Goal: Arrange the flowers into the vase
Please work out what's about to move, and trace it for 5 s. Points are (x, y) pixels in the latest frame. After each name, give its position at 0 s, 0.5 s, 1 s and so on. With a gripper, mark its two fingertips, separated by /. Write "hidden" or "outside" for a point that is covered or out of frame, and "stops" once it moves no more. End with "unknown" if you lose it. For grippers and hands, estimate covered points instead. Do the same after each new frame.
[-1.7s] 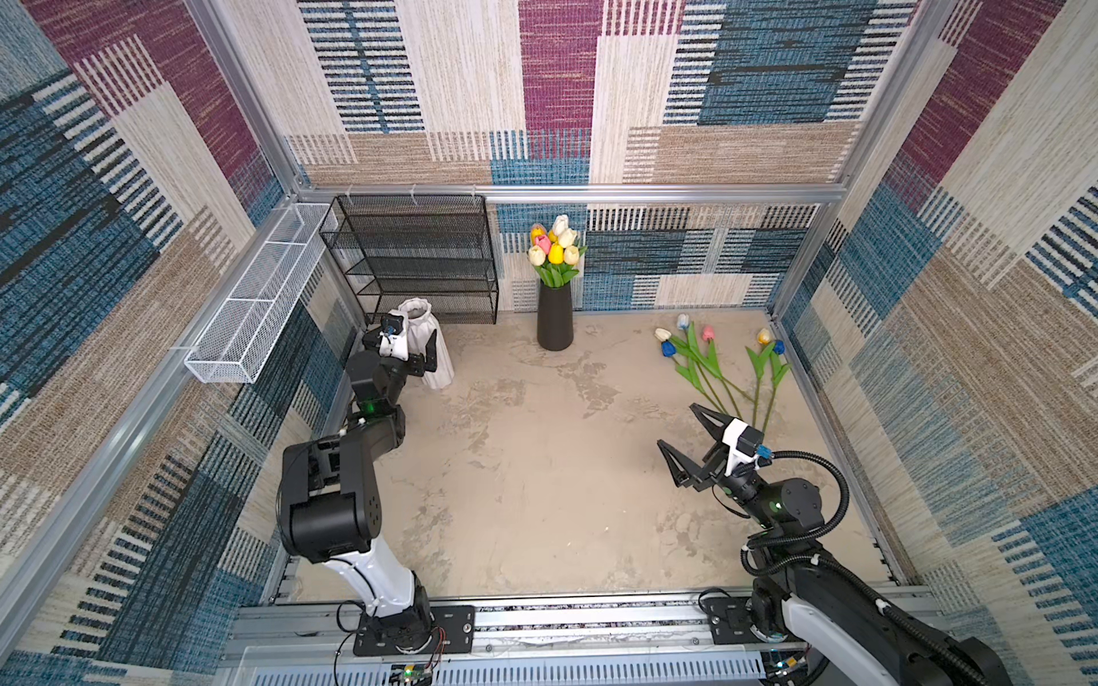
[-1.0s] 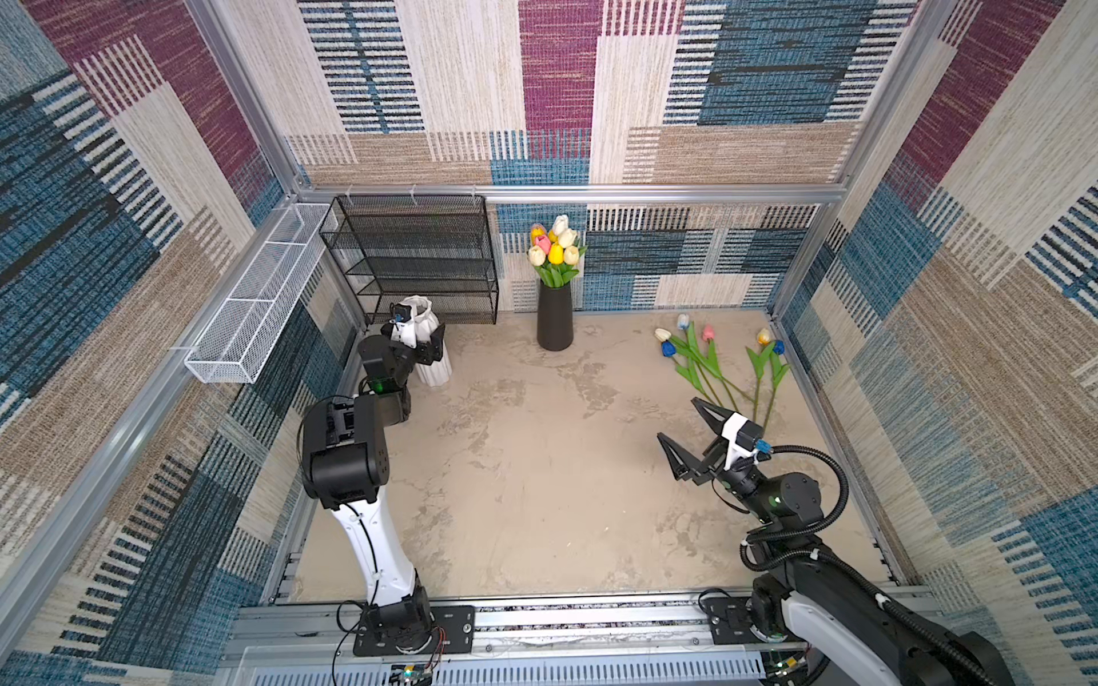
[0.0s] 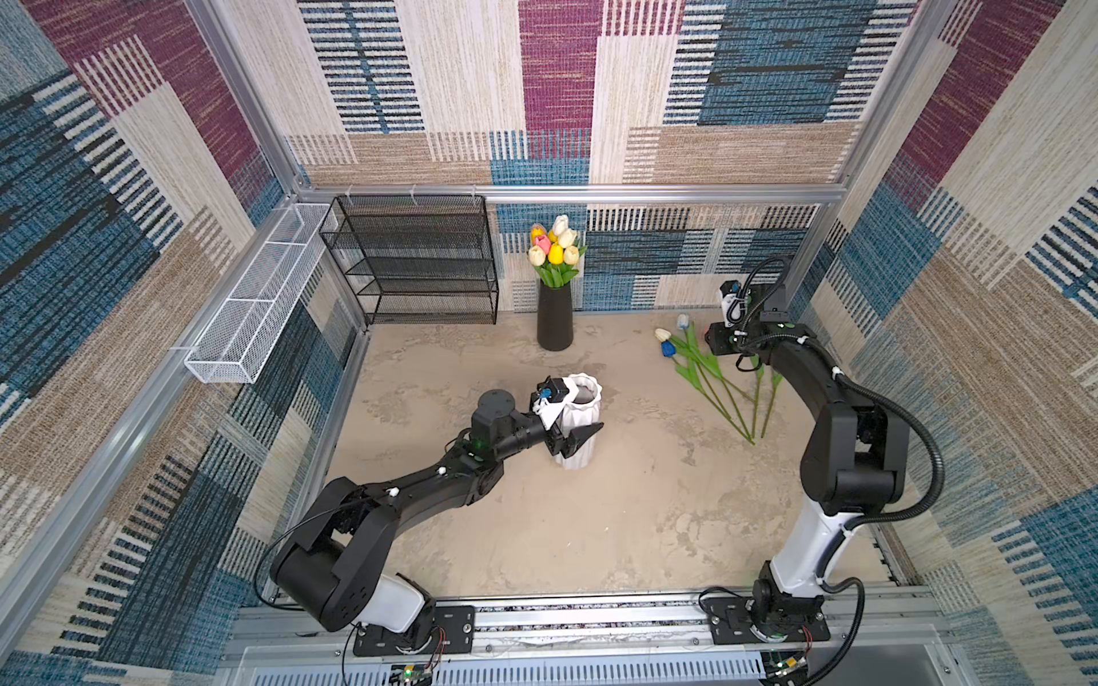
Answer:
cream white tulip: (698, 376) (698, 376) (697, 377) (694, 371) (690, 376) (688, 379) (688, 379) (687, 378) (689, 356) (689, 332) (683, 308)
pale blue tulip: (707, 369) (707, 369) (707, 369) (702, 371) (690, 374) (684, 376) (684, 376) (684, 376) (682, 376) (673, 377) (667, 377)
pink tulip: (722, 376) (722, 376) (722, 376) (720, 377) (718, 380) (717, 381) (717, 381) (716, 381) (712, 379) (732, 392) (753, 405)
robot's left gripper: (579, 389)/(600, 423) (588, 400)/(608, 434) (581, 402)/(604, 437) (574, 391)/(601, 432) (566, 390)/(595, 432) (565, 397)/(593, 439) (565, 400)/(593, 440) (565, 400)/(593, 440) (563, 397)/(592, 438) (557, 399)/(588, 440) (555, 403)/(585, 444)
robot's right gripper: (705, 337)/(719, 335) (703, 376)/(714, 374) (701, 382)/(710, 381) (704, 372)/(706, 372) (700, 346)/(700, 346) (689, 360)/(701, 360) (693, 362)/(710, 355) (694, 375)/(703, 368) (694, 365)/(696, 364) (693, 338)/(694, 337) (685, 325)/(687, 324)

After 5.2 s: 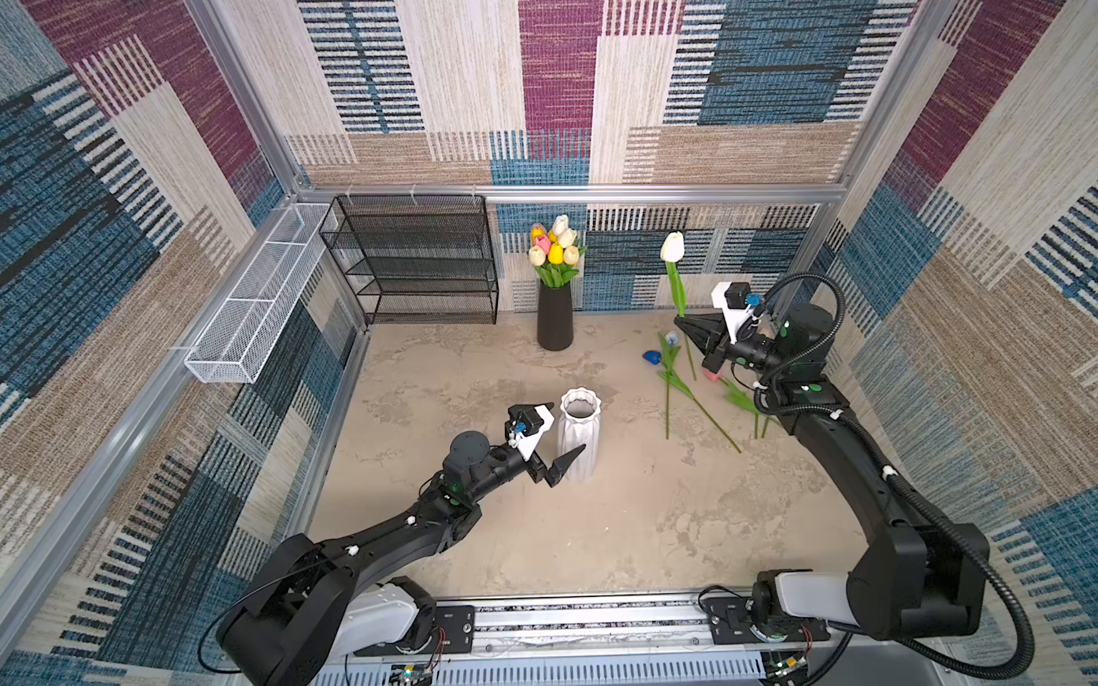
cream white tulip: (679, 297) (621, 309) (599, 319) (576, 388) (574, 405) stops
dark blue tulip: (690, 396) (690, 396) (690, 396) hidden hidden (690, 396) (690, 396) (690, 397) (688, 393) (679, 359) (663, 322)
pale blue tulip: (667, 377) (667, 377) (667, 377) (667, 377) (667, 377) (667, 377) (667, 377) (667, 377) (667, 372) (662, 349) (646, 350)
robot's right gripper: (674, 320)/(675, 319) (610, 344)/(610, 342) (586, 347)/(586, 344) (572, 386)/(573, 377) (578, 388)/(592, 357) (658, 337)/(671, 337) (681, 397)/(697, 392) (689, 404)/(700, 399) (691, 397)/(692, 396) (681, 365)/(682, 365) (673, 333)/(674, 332)

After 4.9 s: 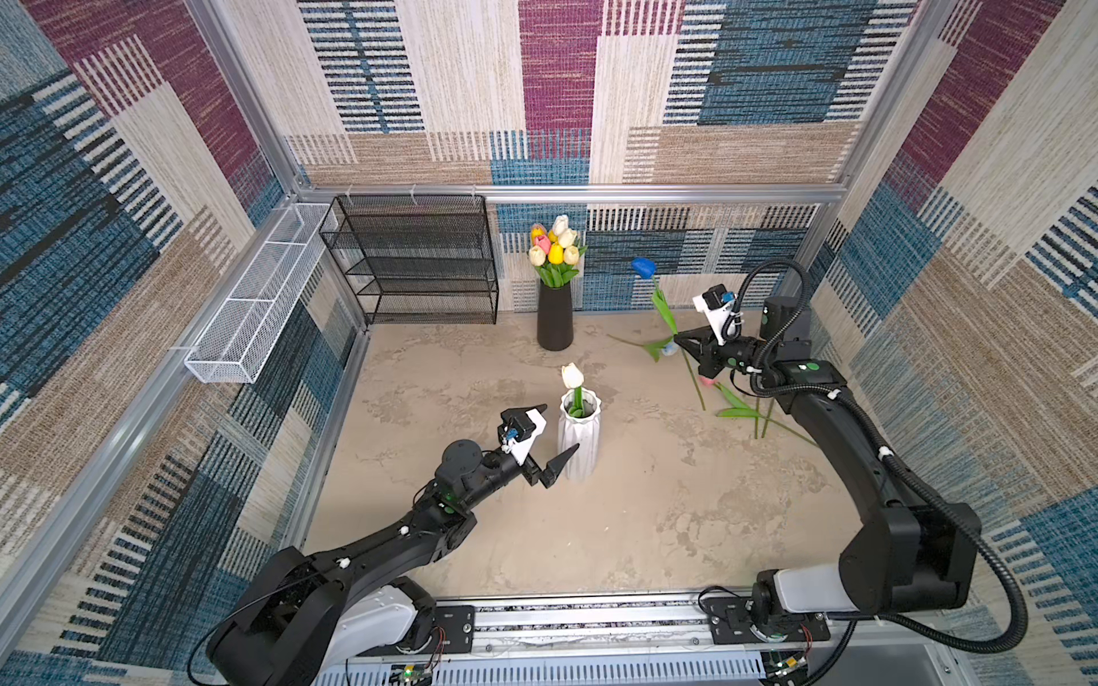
dark blue tulip: (669, 326) (640, 309) (618, 305) (600, 334) (589, 383) (583, 406) stops
pale blue tulip: (648, 346) (636, 364) (626, 371) (618, 375) (616, 376) (616, 376) (616, 376) (614, 375) (610, 373) (612, 373) (623, 375)
robot's right gripper: (675, 338)/(677, 337) (646, 335)/(646, 334) (605, 323)/(605, 322) (597, 352)/(598, 350) (589, 388)/(590, 386) (587, 396)/(596, 375) (635, 333)/(648, 323) (595, 374)/(608, 377) (595, 385)/(609, 388) (603, 376)/(605, 377) (636, 388)/(637, 388)

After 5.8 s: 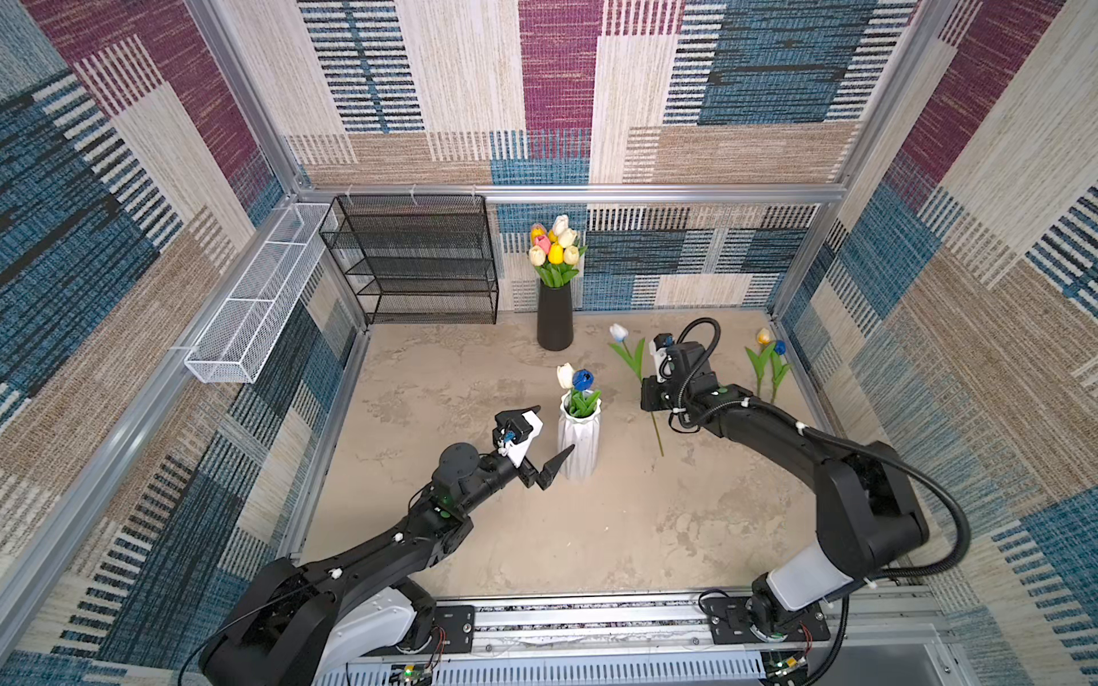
pale blue tulip: (640, 377) (622, 350) (603, 323) (593, 322) (588, 336) (590, 354) (592, 380) (588, 409) (586, 418) stops
robot's right gripper: (643, 387)/(644, 387) (635, 324)/(636, 323) (609, 330)/(609, 329) (590, 338)/(590, 337) (594, 353)/(594, 352) (590, 369)/(591, 367) (596, 380)/(602, 363) (613, 386)/(630, 353) (597, 370)/(616, 350) (685, 319)/(704, 320) (745, 403)/(764, 400)

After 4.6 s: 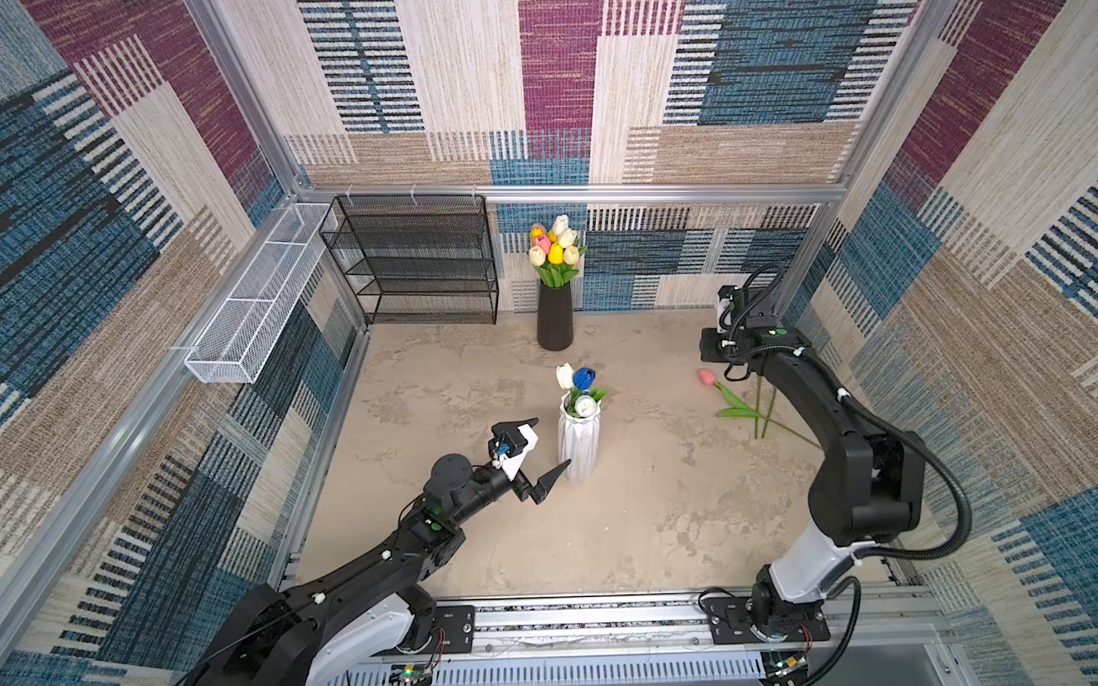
pink tulip: (755, 410) (755, 410) (755, 410) (734, 413) (691, 419) (674, 422) stops
yellow and white tulip: (758, 376) (758, 376) (758, 376) (734, 376) (699, 368) (696, 329) (673, 288) (636, 289) (612, 298) (599, 316) (600, 329)
robot's right gripper: (703, 345)/(722, 345) (752, 407)/(773, 405) (755, 386)/(772, 387) (743, 385)/(744, 385) (685, 385)/(687, 385) (702, 355)/(703, 355) (650, 334)/(650, 333) (616, 330)/(616, 329) (600, 336)/(601, 334) (594, 355)/(594, 354) (593, 366)/(593, 364)

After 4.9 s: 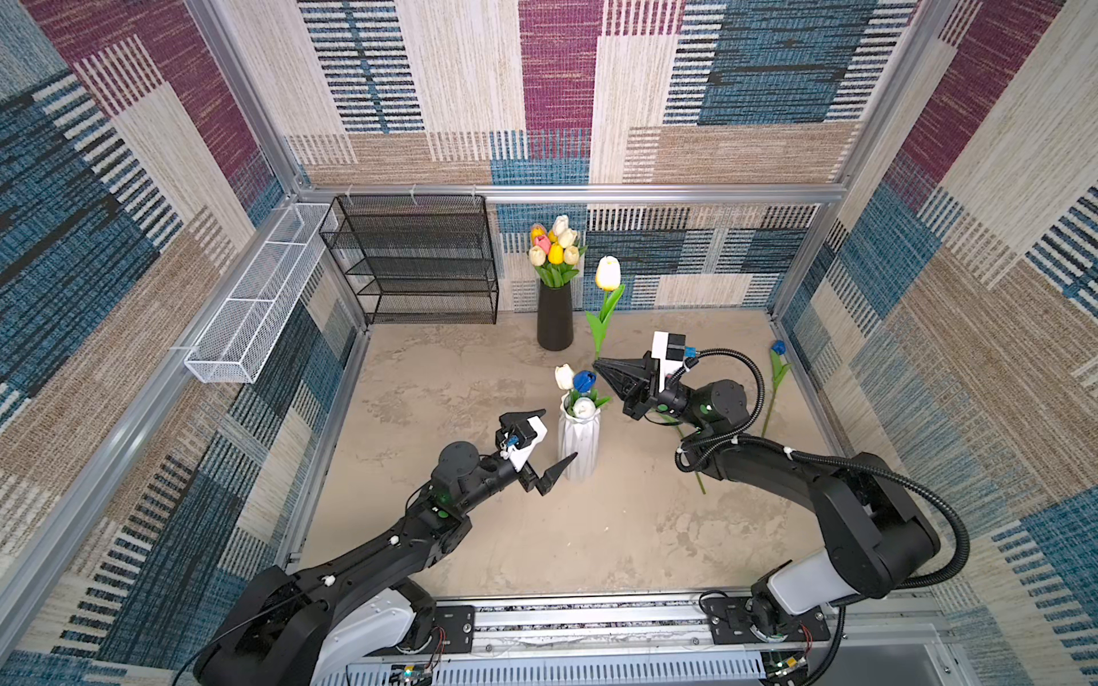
yellow and white tulip: (600, 328) (597, 338) (606, 307) (597, 297) (590, 299) (586, 304) (594, 305) (594, 308) (634, 289) (653, 289) (652, 291)
robot's left gripper: (545, 412)/(575, 454) (545, 412)/(575, 453) (545, 412)/(575, 453) (545, 410)/(576, 451) (544, 411)/(575, 451) (544, 410)/(575, 451) (546, 410)/(576, 450) (547, 408)/(578, 448) (554, 387)/(583, 423) (569, 383)/(593, 413) (574, 383)/(593, 408)
robot's right gripper: (595, 364)/(595, 362) (592, 372)/(593, 371) (598, 344)/(599, 343) (591, 331)/(591, 330) (589, 324)/(589, 322) (584, 337)/(584, 335) (590, 341)/(590, 340) (588, 346)/(588, 344) (621, 329)/(622, 328) (638, 332)/(639, 330) (636, 334)/(637, 333)

